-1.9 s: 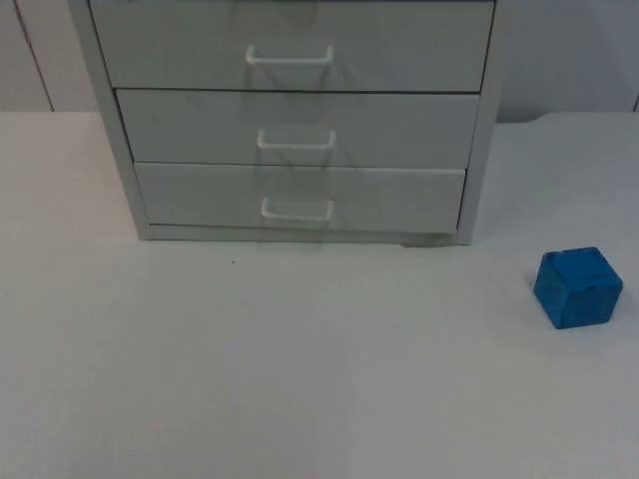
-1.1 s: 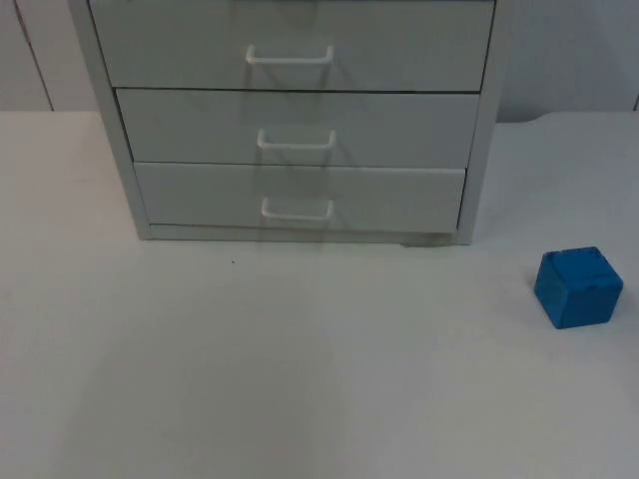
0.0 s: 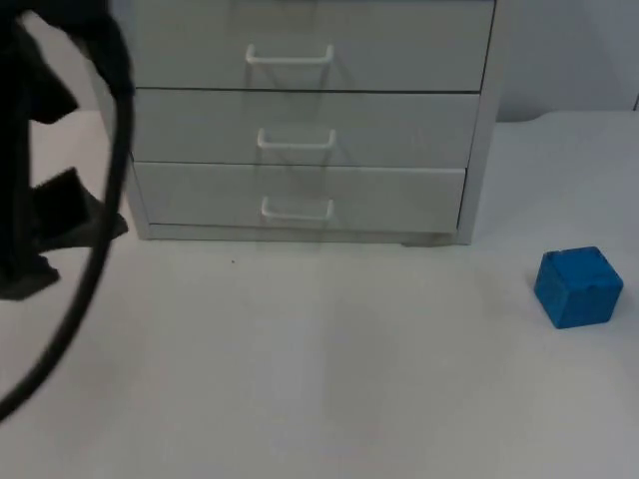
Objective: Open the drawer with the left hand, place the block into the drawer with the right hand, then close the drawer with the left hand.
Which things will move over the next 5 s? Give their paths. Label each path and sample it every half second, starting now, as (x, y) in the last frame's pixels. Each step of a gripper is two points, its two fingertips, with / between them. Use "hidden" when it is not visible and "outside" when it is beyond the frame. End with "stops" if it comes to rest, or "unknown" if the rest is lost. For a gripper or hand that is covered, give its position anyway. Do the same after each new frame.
grey drawer with white handle: (299, 198) (299, 198) (299, 198) (299, 198) (299, 198) (299, 198) (299, 198) (297, 214) (292, 264) (291, 274) (291, 274)
robot's left gripper: (77, 137)/(106, 230) (217, 206)/(216, 280) (266, 226)/(258, 289) (298, 205)/(292, 263) (301, 213)/(296, 268) (299, 218)/(295, 269) (303, 228)/(303, 231) (295, 257)/(295, 260) (287, 369)/(287, 372) (289, 389)/(289, 392) (308, 405)/(308, 405)

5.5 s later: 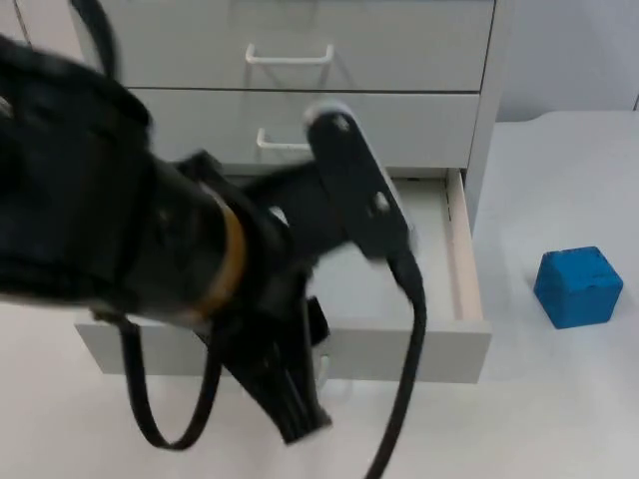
blue block: (578, 287) (578, 287) (578, 287) (578, 287) (578, 287) (578, 287) (578, 287) (578, 287) (578, 287) (598, 245) (622, 185)
robot's left gripper: (284, 296)/(305, 341) (184, 292)/(249, 321) (15, 292)/(88, 288) outside/(40, 269) outside outside outside stops
robot's right gripper: outside outside outside outside outside outside outside (595, 268)/outside (569, 298)/outside (597, 259)/outside outside

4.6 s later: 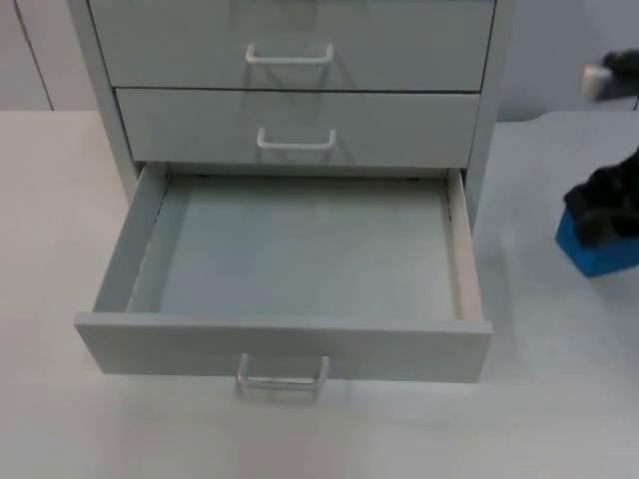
blue block: (603, 235) (627, 173) (572, 157) (400, 203) (315, 231) (309, 251) (304, 271) stops
robot's right gripper: (609, 235)/outside outside (564, 147)/(630, 142) (357, 194)/(416, 189) (288, 238)/(340, 230) (286, 276)/(335, 271) (270, 250)/(340, 246) (323, 218)/(402, 207) (419, 268)/(505, 247) (558, 256)/outside outside

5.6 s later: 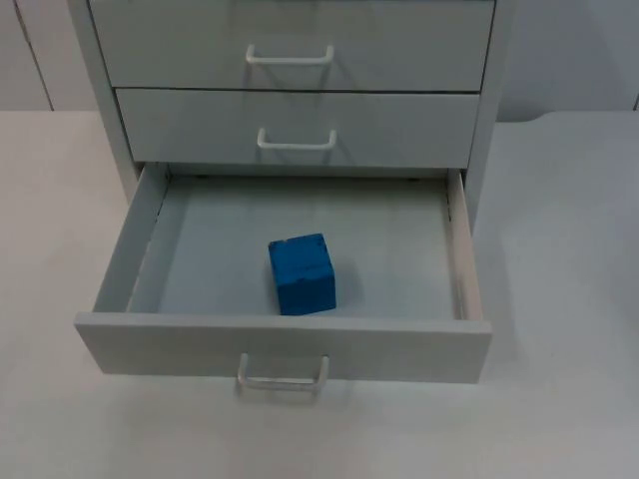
grey drawer with white handle: (291, 274) (291, 274) (291, 274) (291, 274) (291, 274) (291, 274) (291, 274) (291, 274) (293, 269) (295, 247) (296, 226)
blue block: (303, 274) (303, 274) (303, 274) (303, 274) (303, 274) (303, 274) (303, 274) (303, 274) (305, 265) (306, 233) (308, 197)
robot's left gripper: outside outside (41, 218)/(42, 218) (164, 286)/(164, 286) (254, 300)/(254, 300) (294, 343)/(294, 343) (274, 370)/(274, 370) (274, 380)/(274, 380) (283, 360)/(283, 360) (294, 309)/(294, 309) (306, 254)/(306, 254)

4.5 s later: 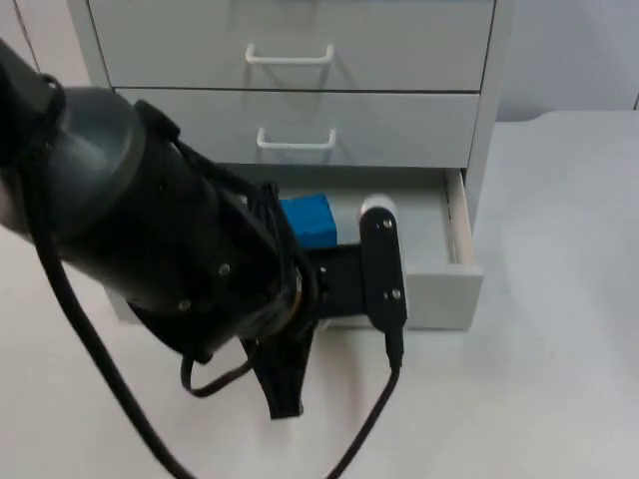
grey drawer with white handle: (295, 247) (296, 226) (298, 210) (299, 204) stops
blue block: (306, 233) (308, 197) hidden hidden hidden hidden hidden hidden hidden hidden hidden
robot's left gripper: (294, 309)/(294, 309) (306, 254)/(306, 254) (286, 232)/(286, 232) (289, 221)/(289, 221) (276, 208)/(276, 208) (272, 252)/(272, 252) (248, 252)/(248, 253) (32, 249)/(32, 249) outside outside outside

